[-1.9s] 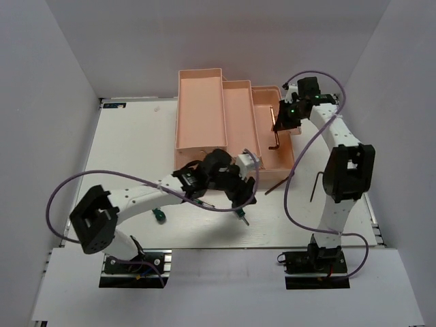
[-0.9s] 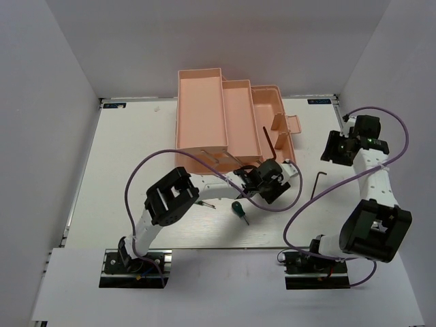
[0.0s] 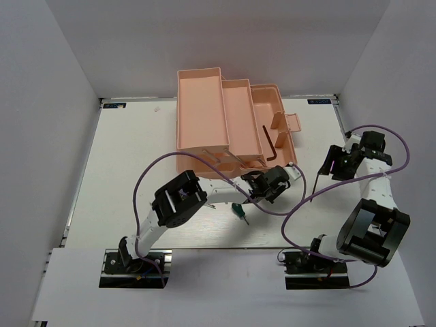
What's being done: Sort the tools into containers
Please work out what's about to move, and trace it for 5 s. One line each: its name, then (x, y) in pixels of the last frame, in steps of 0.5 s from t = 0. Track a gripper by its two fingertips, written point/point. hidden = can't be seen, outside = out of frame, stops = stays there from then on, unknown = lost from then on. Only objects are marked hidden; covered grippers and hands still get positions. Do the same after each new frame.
medium brown hex key: hidden (290, 188) (299, 182) (279, 161) hidden (276, 158) stops
thin dark hex key: (316, 185) (316, 185) (316, 185) (316, 185) (316, 185) (316, 185) (317, 186) (318, 170) (287, 145) (265, 143) (264, 146)
robot's left gripper: (275, 191)/(275, 192) (277, 194)/(277, 195) (285, 189)/(286, 190) (284, 147)/(285, 147) (274, 145)/(284, 152) (236, 164)/(242, 169) (208, 197)/(221, 204) (198, 200)/(217, 202) (188, 210)/(208, 206) (182, 206)/(196, 199) (180, 209)/(194, 201)
robot's right gripper: (319, 173)/(332, 177) (319, 178)/(332, 183) (320, 178)/(332, 183) (321, 181)/(333, 185) (318, 183)/(334, 190) (310, 190)/(322, 194) (317, 187)/(319, 187) (318, 176)/(318, 176) (285, 139)/(285, 139) (268, 133)/(272, 133) (259, 195)/(264, 190)

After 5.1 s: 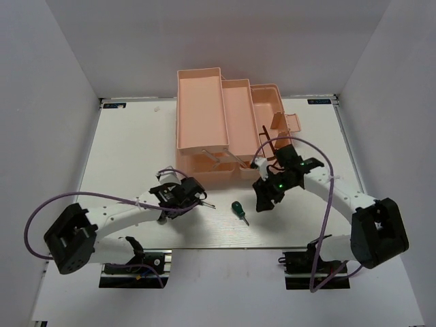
stubby green screwdriver: (239, 212) (239, 212) (245, 212) (246, 187) (242, 133) (247, 128) (250, 128) hidden hidden (246, 127) (246, 127)
stubby green screwdriver: (158, 215) hidden hidden hidden hidden hidden hidden hidden hidden (249, 144) (252, 144)
robot's left gripper: (179, 208)/(194, 199) (158, 212)/(178, 200) (145, 226)/(165, 212) (146, 227)/(166, 214) (149, 222)/(169, 210) (148, 221)/(164, 211) (165, 201)/(174, 197) (247, 148)/(255, 152) (247, 123)/(256, 124) (243, 114)/(254, 116) (162, 166)/(176, 167)
robot's right gripper: (256, 209)/(263, 201) (236, 212)/(243, 201) (236, 209)/(241, 203) (237, 176)/(240, 167) (236, 129)/(242, 123) (244, 131)/(257, 123) (262, 152)/(262, 152) (270, 166)/(277, 162) (272, 173)/(285, 165) (258, 187)/(262, 181) (228, 217)/(228, 213)

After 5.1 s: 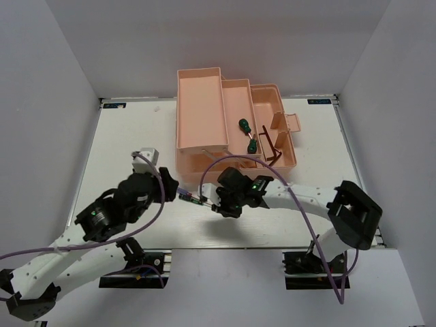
slim black and green screwdriver: (196, 201) (196, 201) (196, 201) (195, 202) (204, 209) (230, 218) (223, 146) hidden (221, 117) stops
robot's left gripper: (162, 180)/(177, 181) (140, 189)/(156, 187) (131, 191)/(148, 187) (131, 191)/(148, 187) (140, 197)/(161, 191) (169, 203)/(177, 202) (176, 206)/(190, 200) (176, 208)/(188, 197) (181, 200)/(189, 193) (183, 194)/(191, 186) (181, 195)/(188, 188)
robot's right gripper: (224, 215)/(224, 211) (196, 203)/(197, 195) (191, 204)/(192, 198) (191, 207)/(192, 202) (200, 209)/(200, 209) (229, 221)/(229, 220) (219, 130)/(220, 129) (204, 117)/(214, 106) (243, 115)/(258, 105) (254, 139)/(268, 130) (260, 138)/(275, 132)

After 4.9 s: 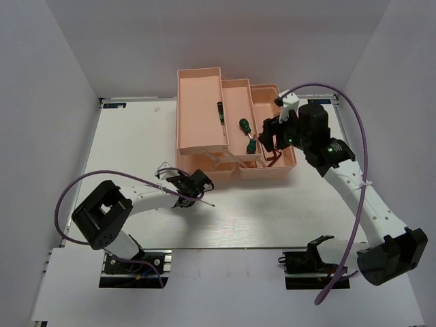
blue-handled screwdriver: (193, 196) (193, 196) (180, 216) (178, 216) (180, 213) (199, 169) (203, 119) (200, 109) (200, 108) (200, 109) (203, 106)
robot's left gripper: (181, 195)/(189, 187) (181, 197)/(187, 190) (169, 210)/(174, 206) (169, 210)/(173, 208) (172, 206)/(175, 205) (192, 153)/(194, 153) (202, 96)/(205, 95) (189, 95)/(208, 91) (139, 172)/(145, 169) (151, 204)/(158, 199) (175, 210)/(180, 205)
robot's right gripper: (259, 138)/(274, 130) (264, 137)/(280, 130) (266, 139)/(281, 133) (269, 138)/(284, 132) (270, 140)/(287, 134) (274, 148)/(274, 148) (262, 179)/(267, 170) (239, 197)/(238, 181) (204, 178)/(203, 163) (195, 179)/(194, 174) (191, 174)/(191, 174)

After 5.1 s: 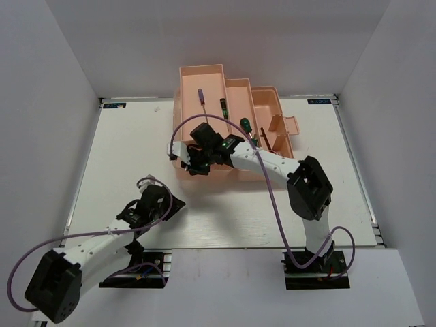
pink plastic toolbox: (234, 126) (236, 123) (236, 123) (237, 123) (238, 123) (238, 123) (238, 123) (239, 124) (245, 121) (256, 117) (265, 118)
medium brown hex key: (274, 159) hidden hidden hidden hidden (284, 158) (284, 158) (284, 159) (285, 159) hidden hidden
stubby green screwdriver: (247, 127) (252, 122) (256, 124) (260, 126) (265, 126) (266, 126) (266, 126) (268, 126) hidden hidden hidden
stubby green screwdriver: (254, 142) hidden hidden hidden (273, 142) (274, 142) (274, 142) (275, 142) (280, 142) hidden hidden
slim black and green screwdriver: (225, 113) (235, 106) (239, 108) (245, 110) (250, 113) (251, 114) (251, 113) (253, 113) (265, 111) (276, 114) hidden
blue-handled screwdriver: (203, 106) (224, 99) (230, 100) (237, 102) (242, 105) (243, 105) (243, 105) (244, 104) (257, 102) (269, 105) hidden
robot's left gripper: (178, 208)/(184, 203) (176, 197)/(183, 188) (191, 169)/(194, 161) (195, 159)/(197, 151) (196, 158)/(197, 150) (197, 154)/(199, 146) (198, 152)/(200, 144) (199, 150)/(201, 142) (201, 133)/(203, 126) (215, 108)/(216, 103) (245, 113)/(247, 109)
robot's right gripper: (190, 173)/(190, 173) (193, 166)/(193, 165) (195, 166)/(195, 166) (197, 187)/(197, 168) (210, 195)/(212, 173) (208, 193)/(213, 172) (192, 184)/(200, 161) (261, 73)/(262, 72) (324, 123)/(324, 123) (296, 143)/(296, 143) (292, 146)/(292, 146)

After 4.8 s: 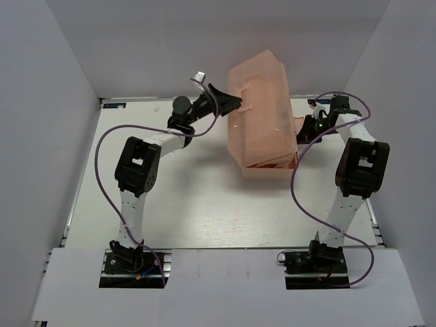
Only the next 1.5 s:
pink plastic toolbox: (263, 117) (268, 122) stops
robot's left gripper: (240, 104)/(241, 100) (218, 98)/(228, 98) (197, 169)/(205, 170) (177, 153)/(197, 161)
robot's right gripper: (293, 143)/(293, 143) (299, 149)/(305, 150) (311, 147)/(329, 146) (307, 168)/(328, 170)

